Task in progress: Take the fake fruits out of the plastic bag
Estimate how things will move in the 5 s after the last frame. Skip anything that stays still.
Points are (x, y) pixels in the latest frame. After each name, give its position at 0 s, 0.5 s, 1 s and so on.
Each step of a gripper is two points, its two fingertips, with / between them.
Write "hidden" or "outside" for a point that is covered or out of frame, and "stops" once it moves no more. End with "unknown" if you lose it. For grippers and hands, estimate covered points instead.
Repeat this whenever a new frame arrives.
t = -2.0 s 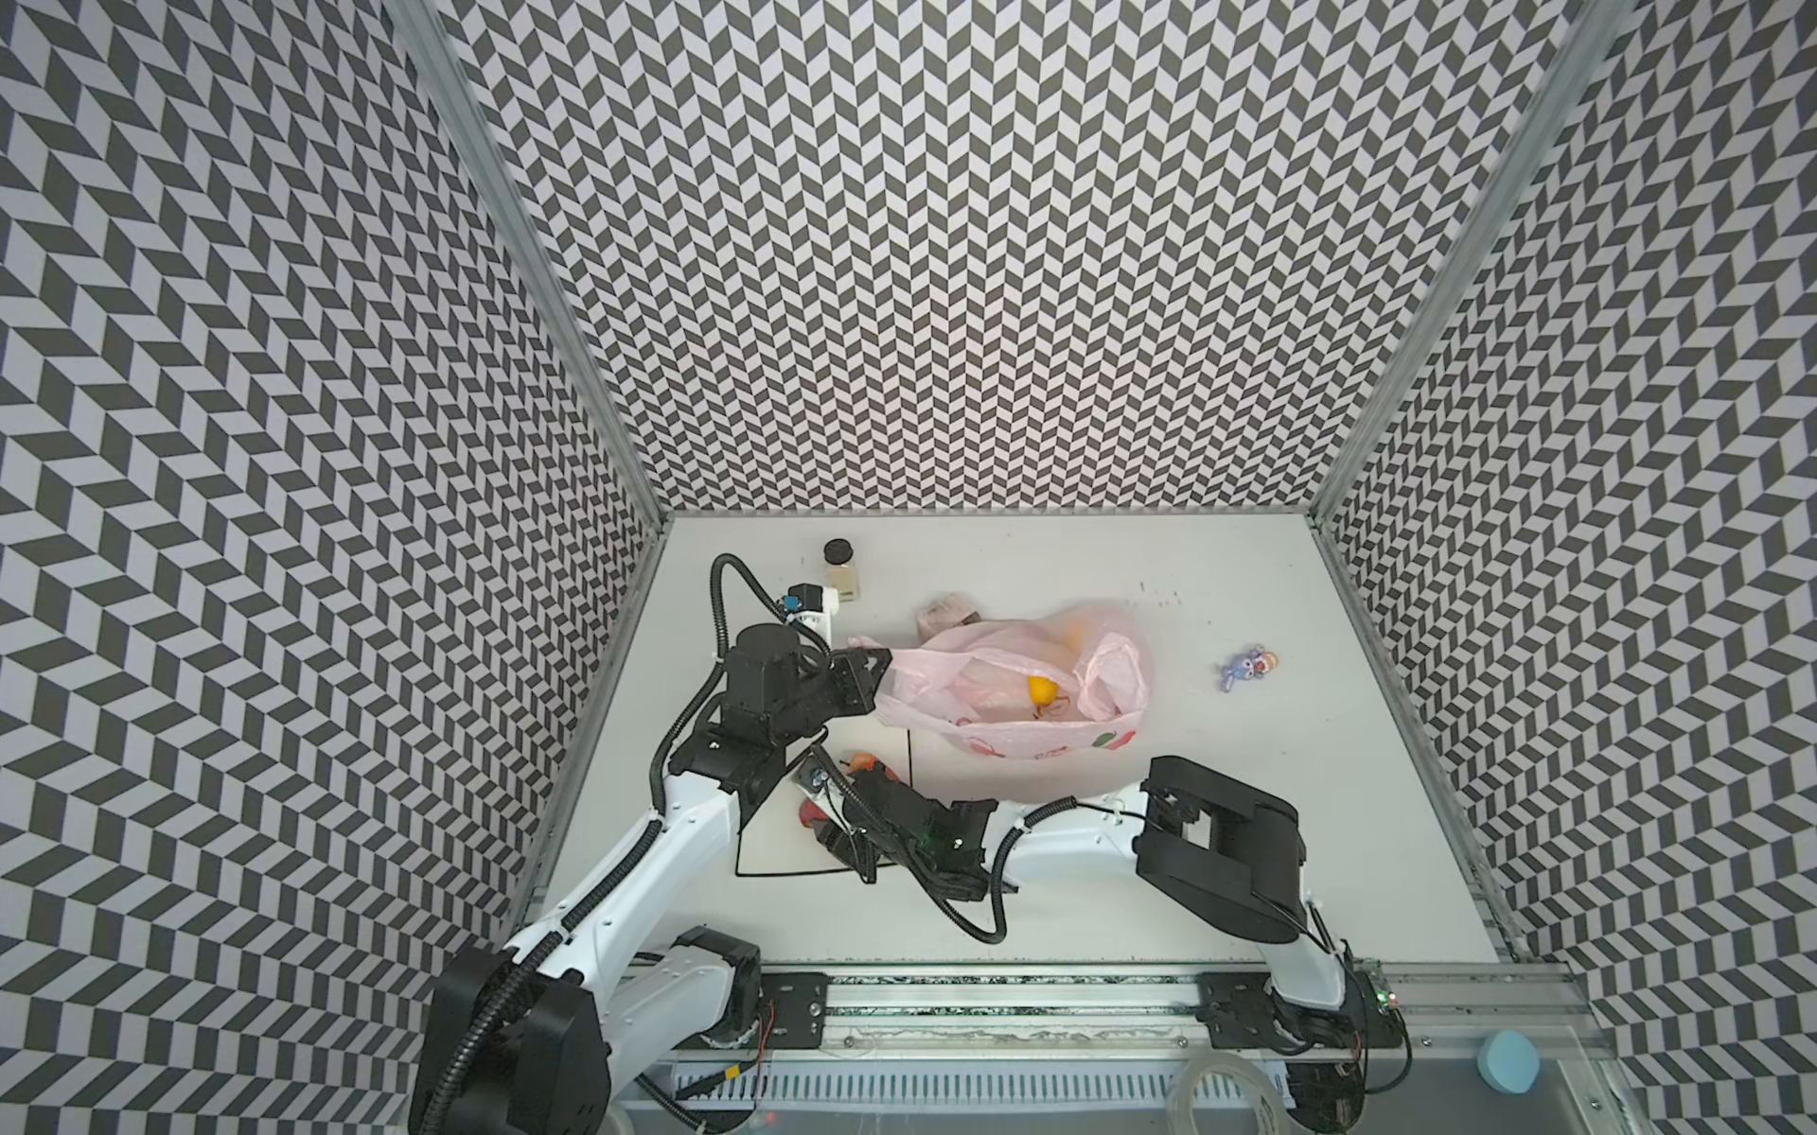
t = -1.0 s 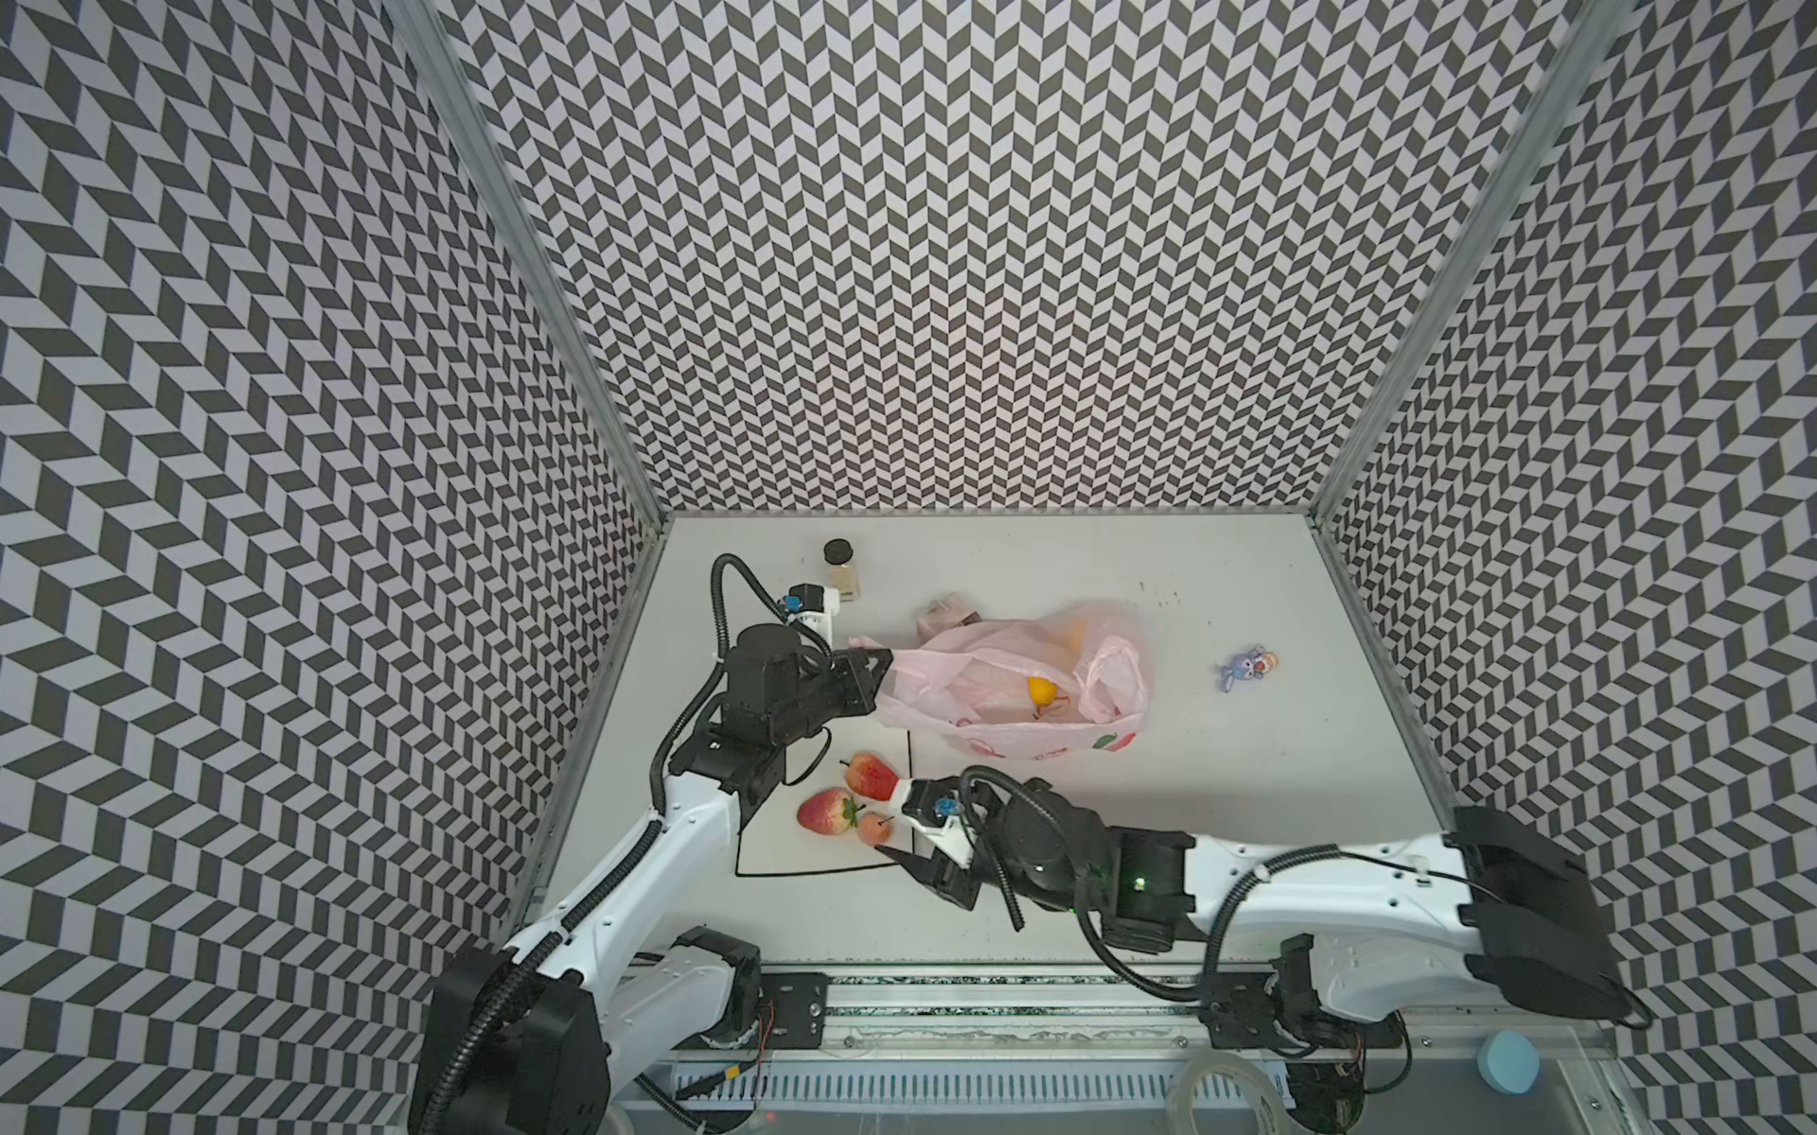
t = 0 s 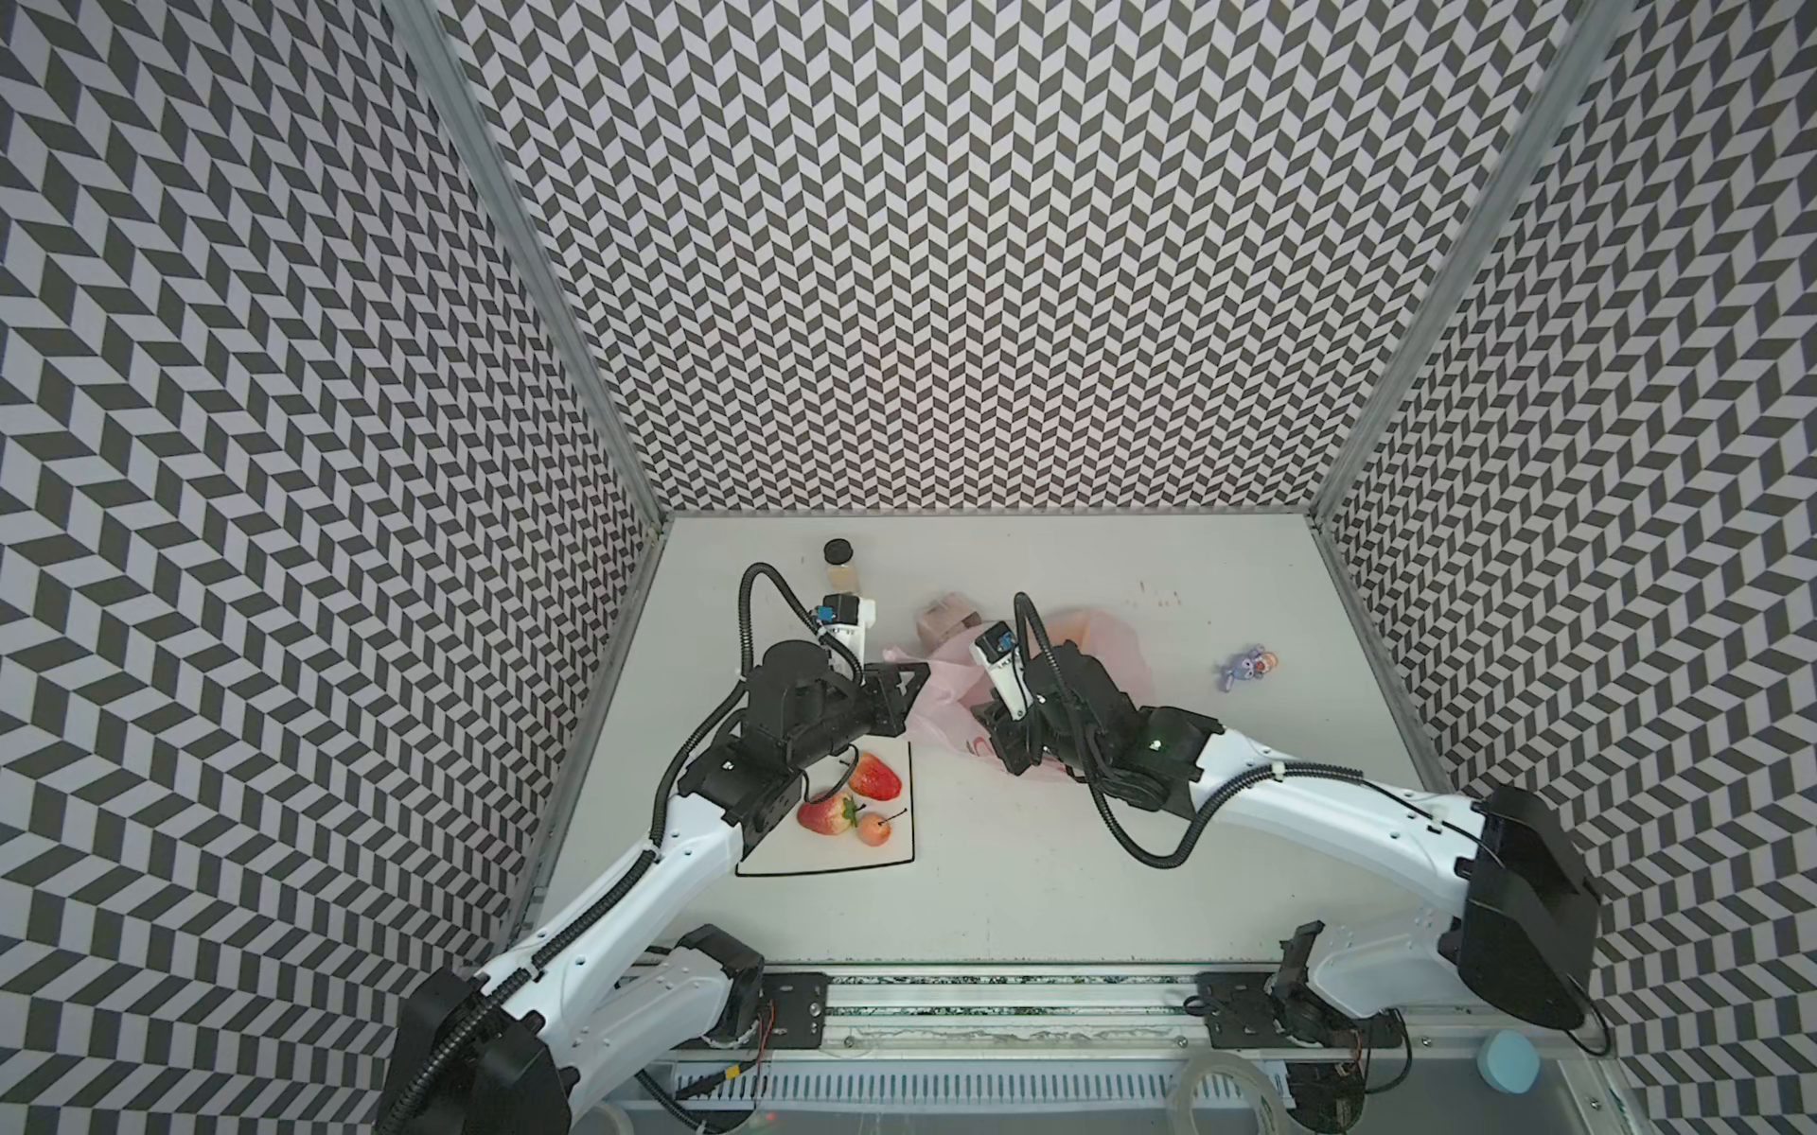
pink plastic bag: (1028, 687) (1033, 690) (1039, 681) (1039, 675) (1039, 670) (1037, 677) (1057, 697) (1067, 709) (1072, 719) (1050, 684) (1040, 675)
yellow pear: hidden hidden hidden hidden hidden (1053, 687) (1053, 677) (1056, 675) (1059, 675) (967, 765) (860, 780)
round yellow-orange fruit: (1070, 633) (1070, 633) (1087, 619) hidden hidden (1011, 638) hidden hidden hidden hidden hidden
left gripper: (928, 664)/(928, 672) (945, 678)/(945, 687) (960, 695)/(960, 704) (965, 709)/(965, 718) (963, 712)/(963, 720) (953, 712)/(953, 721) (951, 705)/(951, 714) (956, 688)/(956, 697) (962, 669)/(962, 678) (926, 616)/(926, 625) (908, 588)/(908, 597)
right gripper: (980, 712)/(999, 687) (982, 701)/(1002, 675) (1005, 681)/(1022, 650) (1011, 655)/(1025, 624) (1008, 643)/(1025, 617) (1025, 668)/(1035, 638) (1028, 670)/(1052, 653) (1024, 674)/(1050, 651) (1020, 680)/(1043, 645) (929, 787)/(947, 736) (833, 799)/(851, 757)

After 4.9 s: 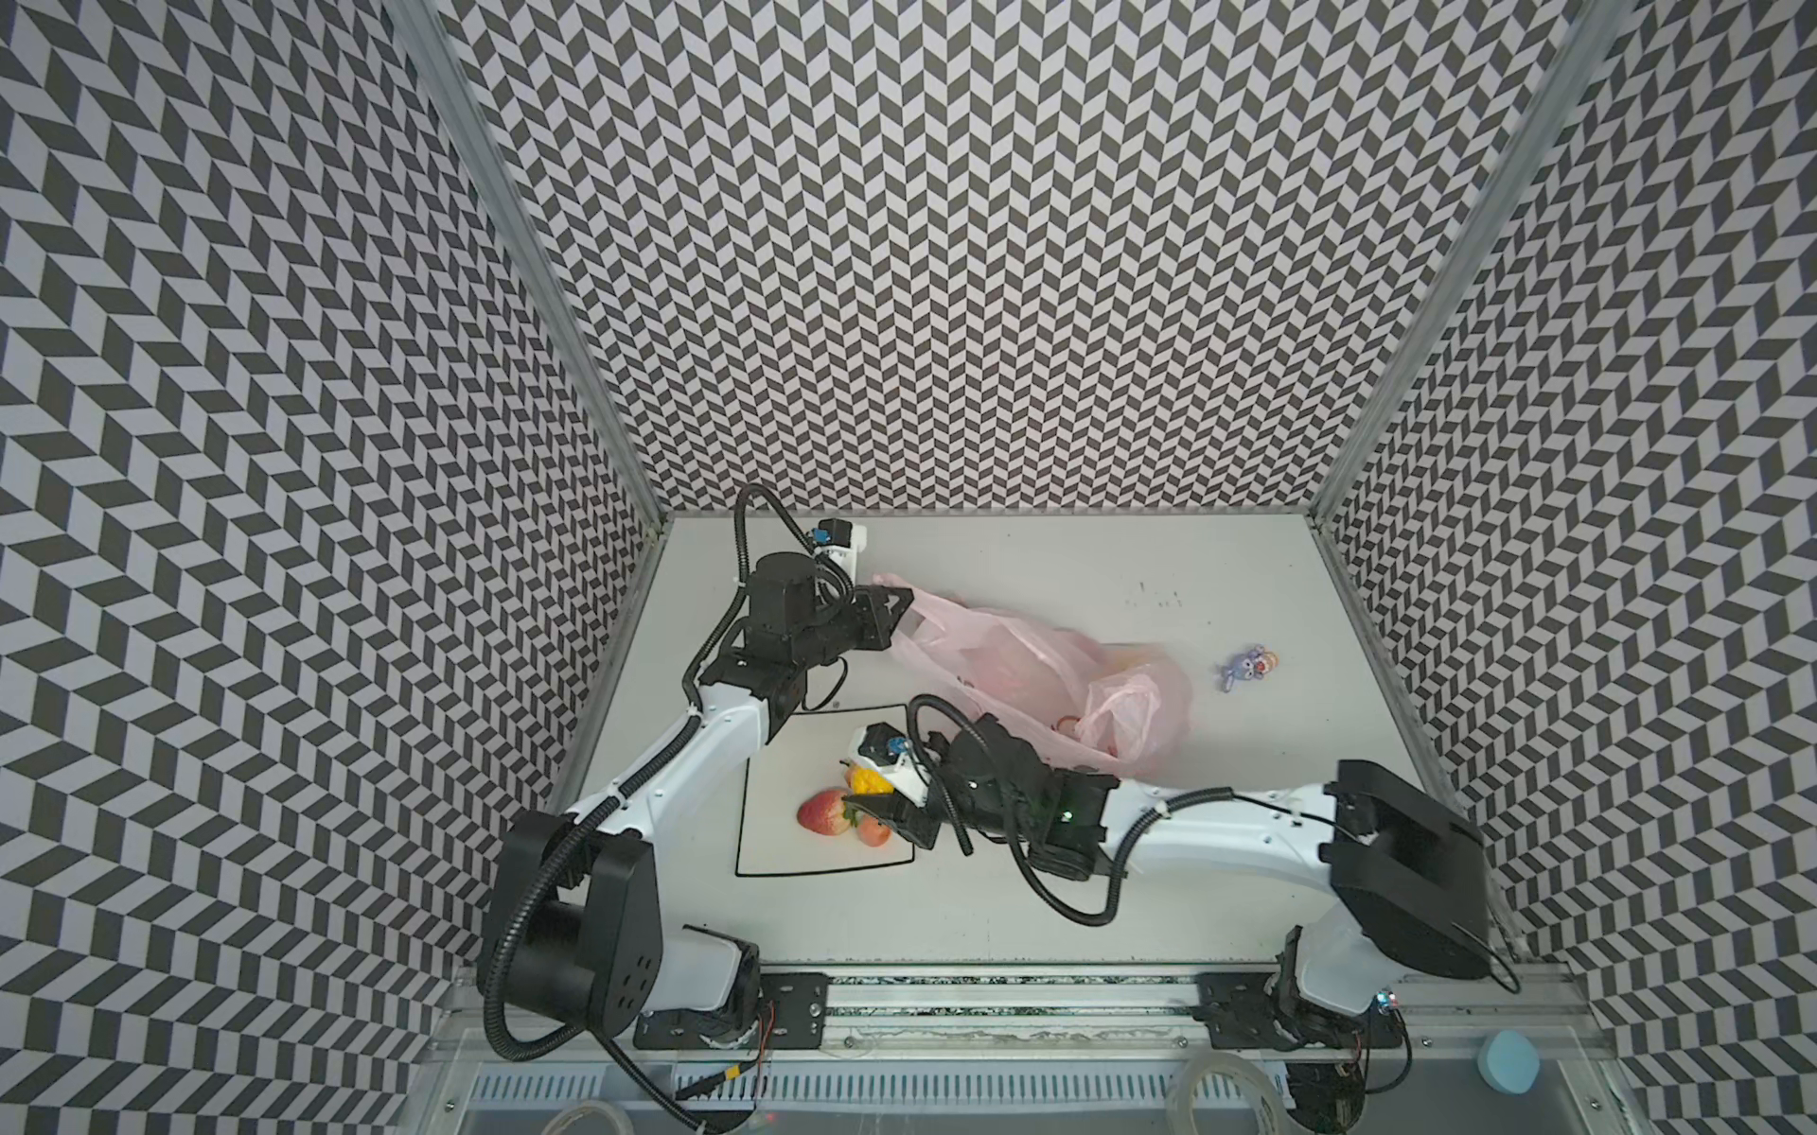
pink plastic bag: (1042, 675) (1036, 673) (1033, 672) (1033, 671) (1032, 671) (1024, 683) (1011, 704) (1014, 715) (1022, 724) (1049, 727) (1091, 727)
yellow pear: (875, 783) (820, 772) (795, 765) stops
left gripper: (911, 590)/(911, 599) (898, 582)/(898, 591) (893, 582)/(893, 590) (894, 578)/(894, 587) (891, 572)/(891, 580) (889, 584)/(889, 592) (891, 609)/(891, 617) (897, 626)/(897, 635) (904, 640)/(904, 649) (931, 676)/(931, 684) (994, 741)/(994, 749)
right gripper: (846, 803)/(863, 760) (796, 788)/(817, 749) (769, 779)/(793, 742) (765, 779)/(792, 738) (771, 795)/(801, 755) (835, 773)/(865, 742) (942, 707)/(971, 687) (979, 700)/(1003, 679) (989, 714)/(1008, 689) (1025, 714)/(1037, 685) (1060, 707)/(1073, 676)

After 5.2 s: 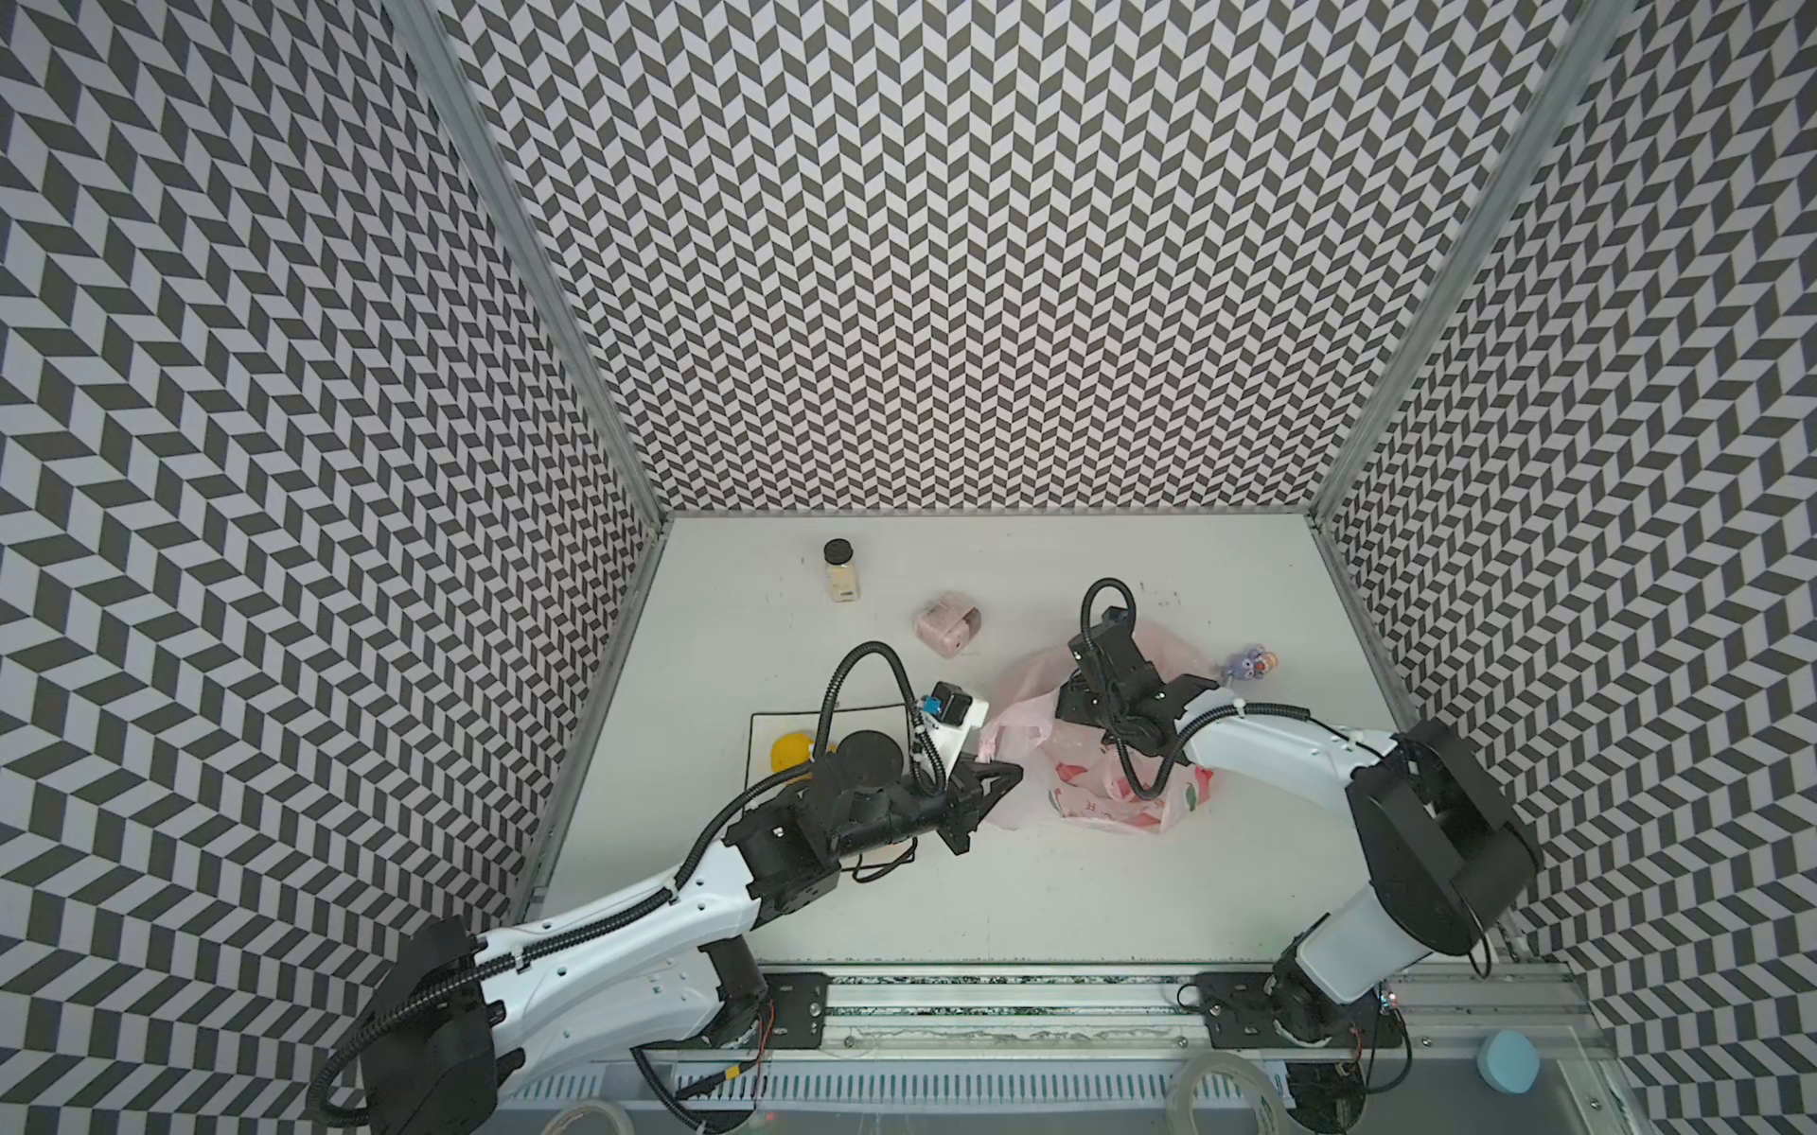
pink plastic bag: (1101, 729) (1099, 707) (1093, 684) stops
left gripper: (1022, 766)/(1022, 775) (1028, 755)/(1028, 763) (1031, 760)/(1031, 769) (1025, 745)/(1025, 753) (1008, 715)/(1008, 724) (1013, 717)/(1013, 725) (1024, 722)/(1024, 731) (1057, 741)/(1057, 750) (1064, 748)/(1064, 757) (1042, 733)/(1042, 742) (1003, 703)/(1005, 711)
right gripper: (1056, 712)/(1073, 681) (1050, 690)/(1062, 658) (1045, 661)/(1053, 627) (1053, 670)/(1060, 636) (1067, 698)/(1073, 664) (1065, 686)/(1072, 657) (1054, 672)/(1071, 654) (1061, 656)/(1076, 625) (1056, 627)/(1070, 599) (1057, 644)/(1073, 617) (1056, 659)/(1078, 633)

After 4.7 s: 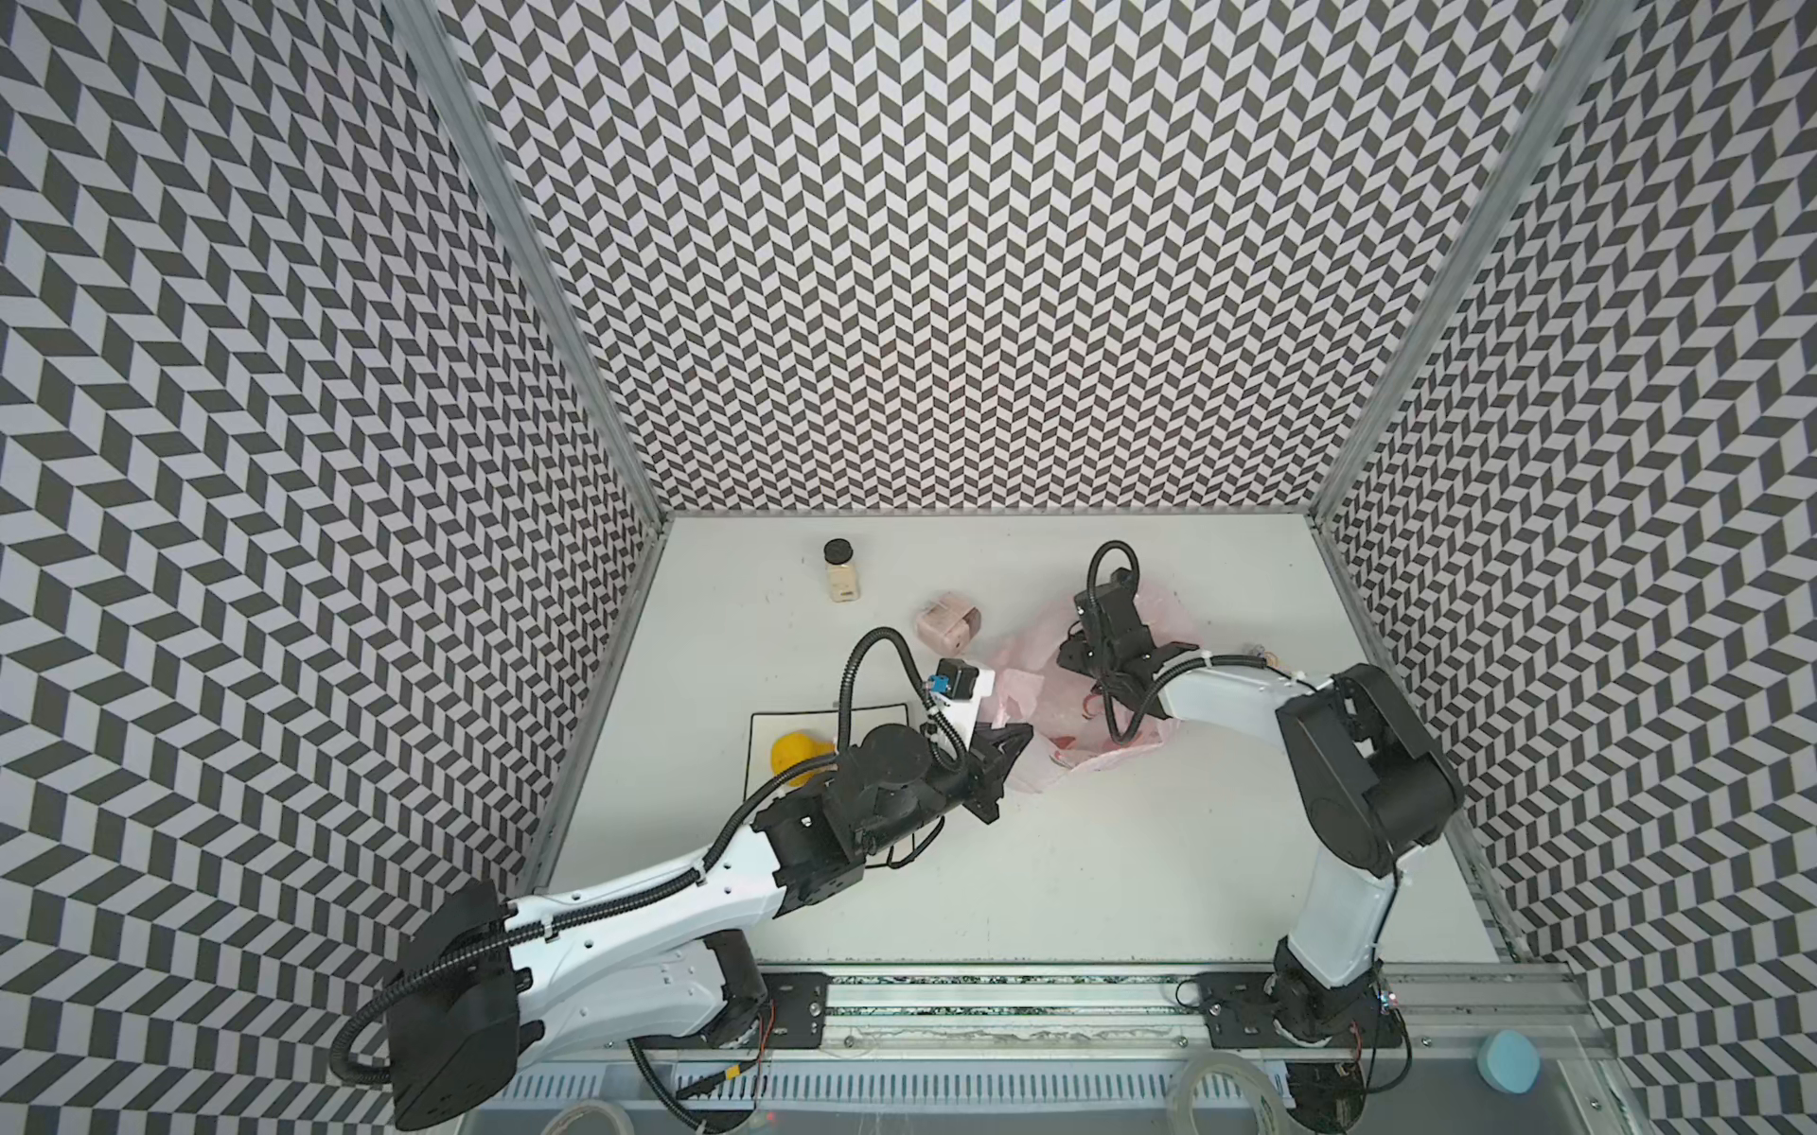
red strawberry: hidden (1070, 658) (1072, 677) (1036, 720) (971, 780) (844, 809) (786, 818) stops
left gripper: (1031, 726)/(1031, 735) (985, 687)/(988, 695) (983, 657)/(986, 665) (978, 655)/(970, 686) (938, 647)/(923, 707) (772, 615)/(792, 684) (699, 631)/(735, 702) (710, 636)/(741, 707) (774, 612)/(787, 683) (937, 641)/(920, 701) (1001, 674)/(979, 727)
right gripper: (1059, 655)/(1076, 630) (1053, 661)/(1079, 636) (1051, 680)/(1090, 657) (1017, 733)/(1048, 698) (958, 806)/(974, 754) (839, 830)/(855, 787) (776, 839)/(797, 799) (772, 847)/(797, 802) (835, 818)/(865, 804) (1042, 692)/(1067, 752) (1139, 666)/(1141, 724)

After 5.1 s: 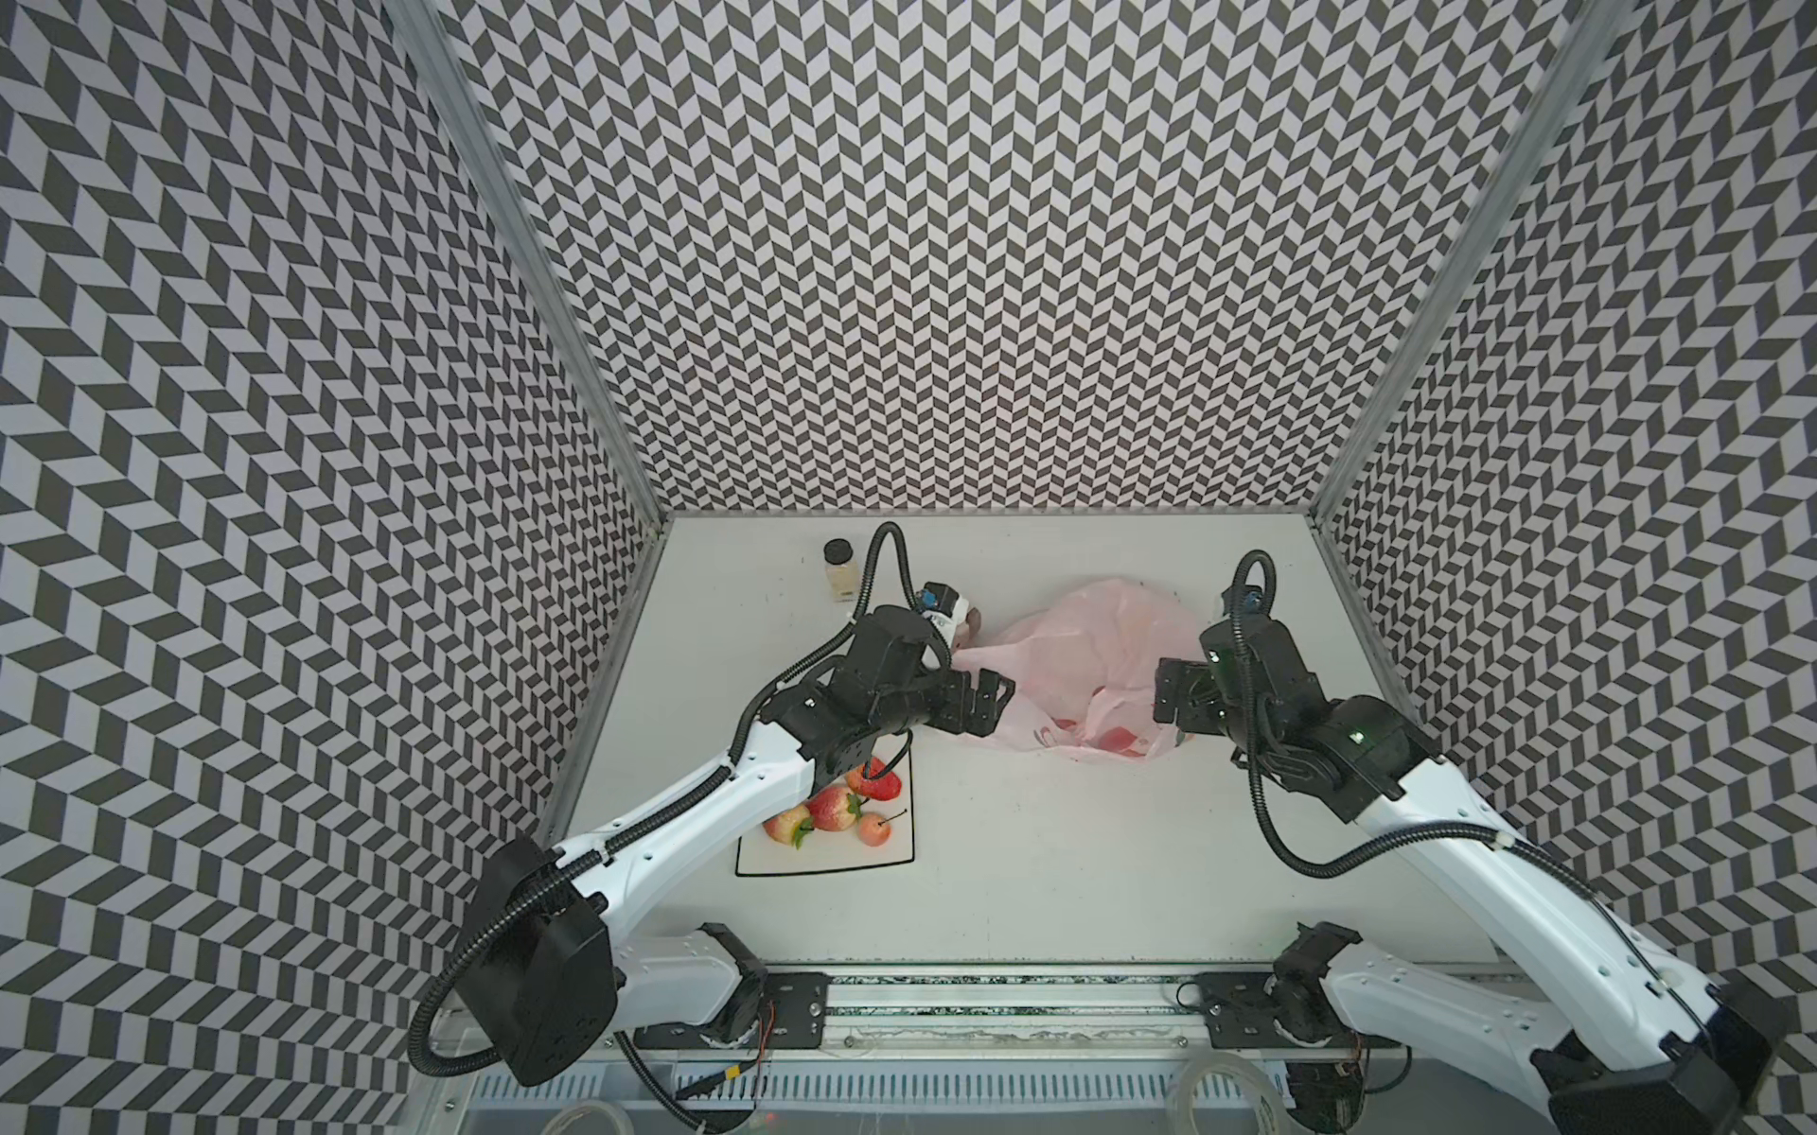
pink plastic bag: (1082, 672) (1087, 675) (1090, 664) (1078, 679) (1102, 695) (1105, 690) (1108, 671) (1115, 665) (1113, 653) stops
left gripper: (1014, 681)/(991, 732) (1002, 701)/(999, 712) (1005, 701)/(1002, 712) (1005, 712)/(1002, 724) (1003, 726)/(1000, 738) (1012, 717)/(1009, 728) (1028, 690)/(1025, 701) (1044, 675)/(1042, 687) (1057, 682)/(1054, 691) (1050, 675)/(1047, 686) (1014, 652)/(1013, 663)
right gripper: (1158, 661)/(1155, 718) (1178, 698)/(1175, 712) (1147, 619)/(1147, 630) (1095, 609)/(1097, 625) (1176, 674)/(1174, 714) (1162, 655)/(1174, 713) (1078, 676)/(1091, 719) (1074, 638)/(1078, 680) (1078, 598)/(1081, 641) (1070, 615)/(1077, 653) (1067, 628)/(1087, 670)

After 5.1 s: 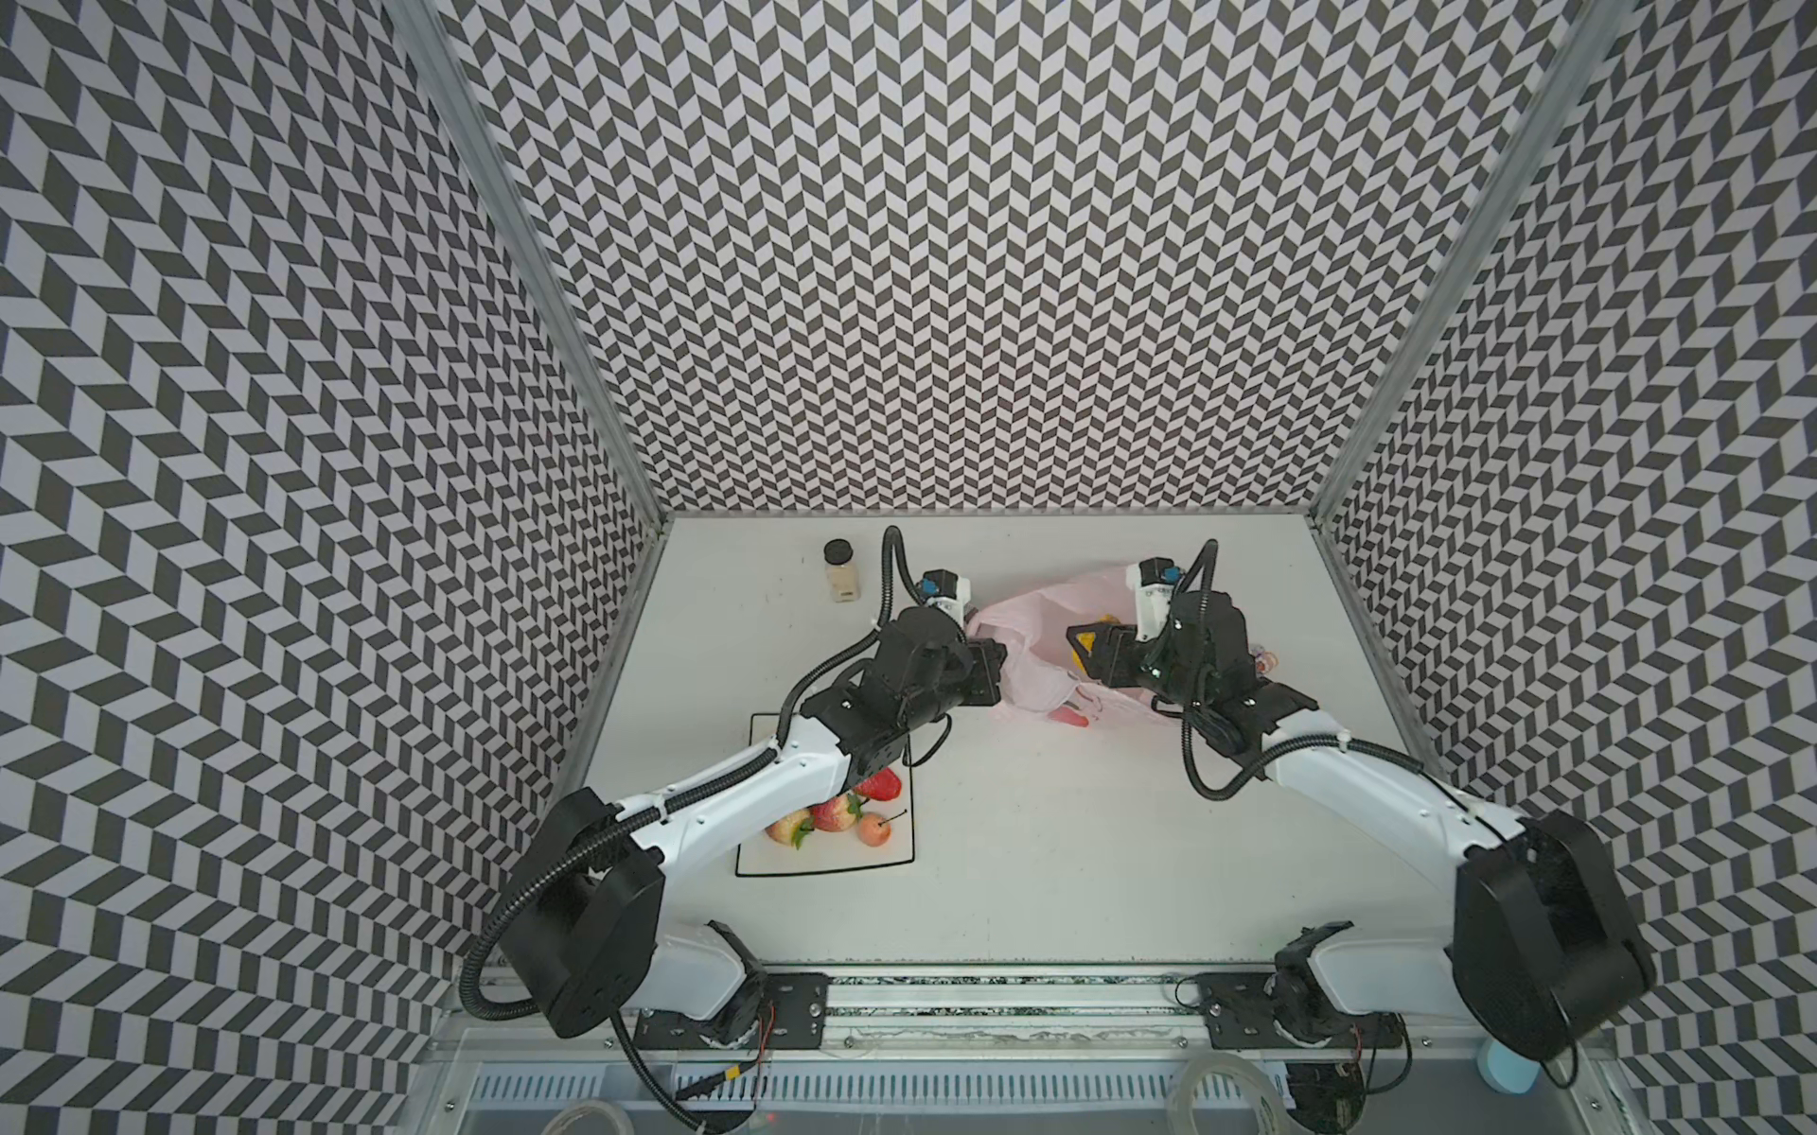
round yellow-orange fruit: (1093, 644) (1150, 616) (1130, 614) (989, 655) (878, 702) (849, 726) stops
left gripper: (1005, 647)/(1005, 658) (1025, 644)/(1025, 655) (1019, 636)/(1001, 686) (846, 614)/(856, 678) (723, 617)/(759, 681) (711, 638)/(750, 704) (727, 636)/(762, 699) (744, 633)/(778, 692) (746, 647)/(783, 707) (767, 668)/(795, 730) (781, 667)/(803, 732)
right gripper: (1067, 630)/(1090, 672) (1110, 602)/(1144, 664) (1090, 602)/(1128, 664) (952, 658)/(994, 671) (849, 712)/(889, 692) (822, 735)/(865, 712) (880, 693)/(924, 708) (957, 641)/(996, 707) (1198, 677)/(1186, 718) (1228, 661)/(1208, 714) (1224, 658)/(1204, 712)

